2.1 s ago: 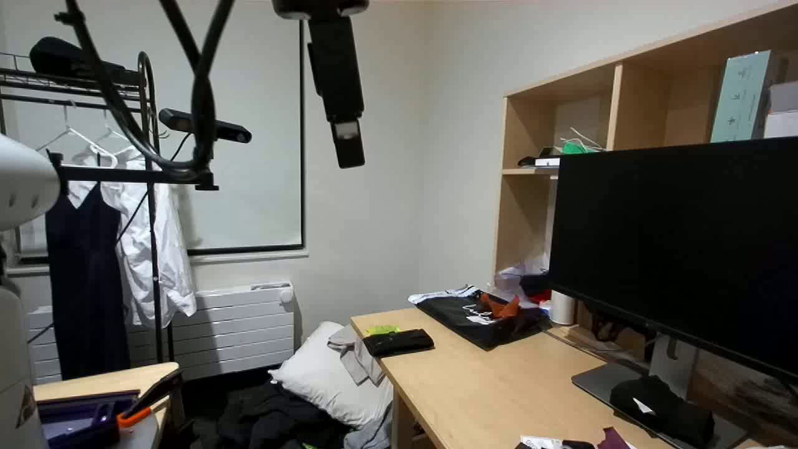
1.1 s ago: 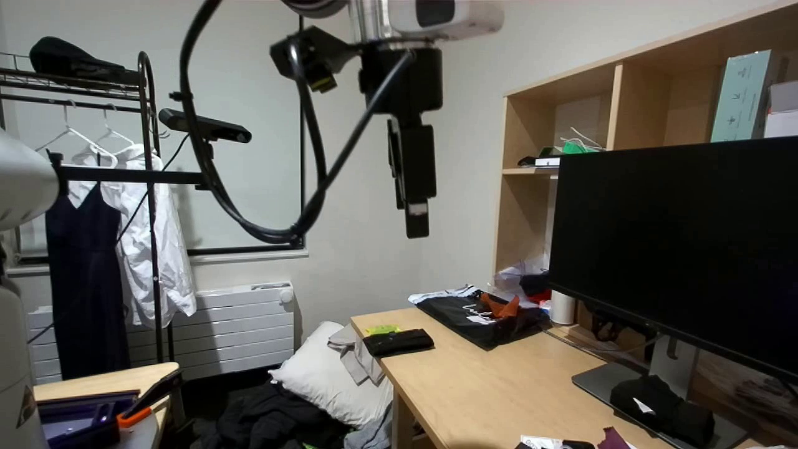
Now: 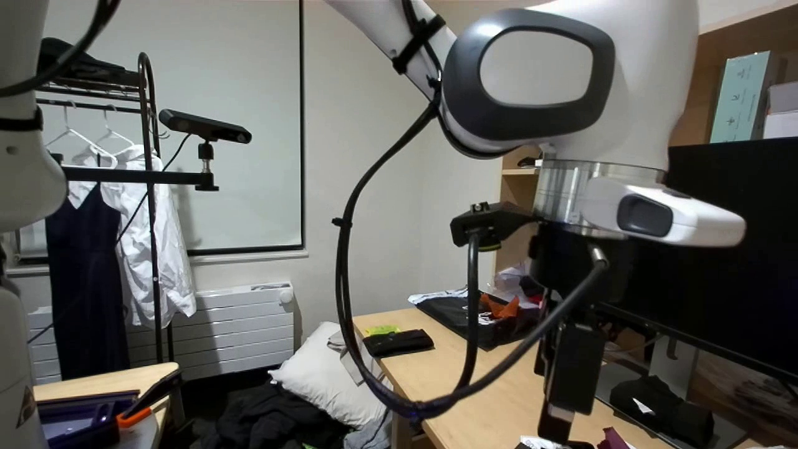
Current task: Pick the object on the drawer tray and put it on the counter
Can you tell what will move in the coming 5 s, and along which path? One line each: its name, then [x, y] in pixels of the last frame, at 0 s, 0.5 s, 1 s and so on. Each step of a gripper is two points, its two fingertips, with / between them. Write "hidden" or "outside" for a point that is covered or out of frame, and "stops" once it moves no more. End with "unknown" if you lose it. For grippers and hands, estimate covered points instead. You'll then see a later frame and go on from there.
gripper: [549, 433]/[544, 377] outside outside outside outside outside outside outside outside outside outside

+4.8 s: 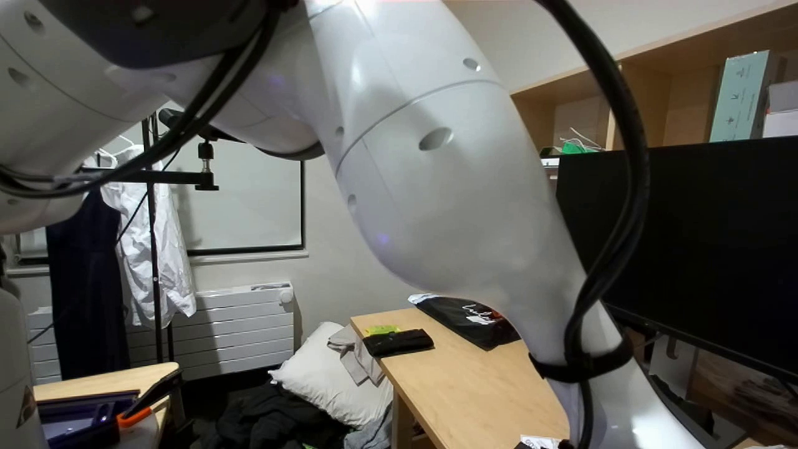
brown and white plush toy: hidden hidden hidden hidden hidden [434, 446] [446, 437] [466, 382] [460, 352] [441, 347] [436, 348]
gripper: outside outside outside outside outside outside [418, 448]/[418, 443] [462, 375]/[460, 371] [451, 352]/[449, 350] [429, 349]/[427, 347] [427, 348]/[425, 346]

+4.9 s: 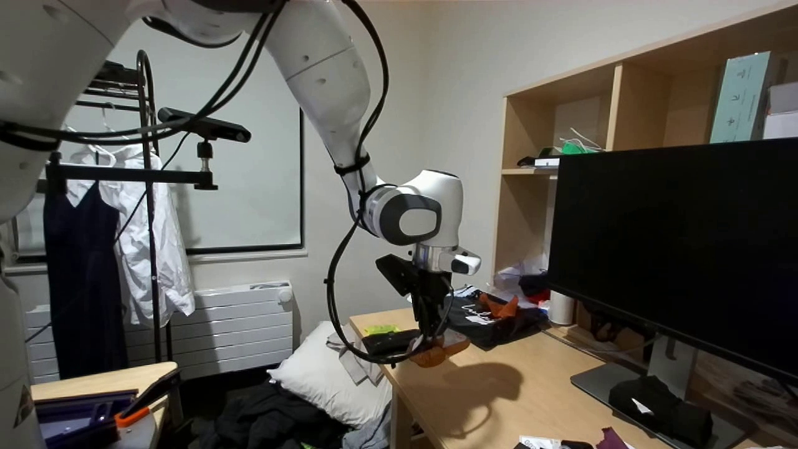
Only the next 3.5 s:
brown and white plush toy: [436, 348] [434, 350] [416, 345] [410, 349] [414, 350] stops
gripper: [427, 348]/[425, 345] [424, 352]/[423, 349] [405, 345]/[404, 342] [400, 351]/[400, 348] [402, 352]/[402, 343] [407, 352]/[408, 333] [407, 349]/[406, 326] [415, 322]/[400, 305]

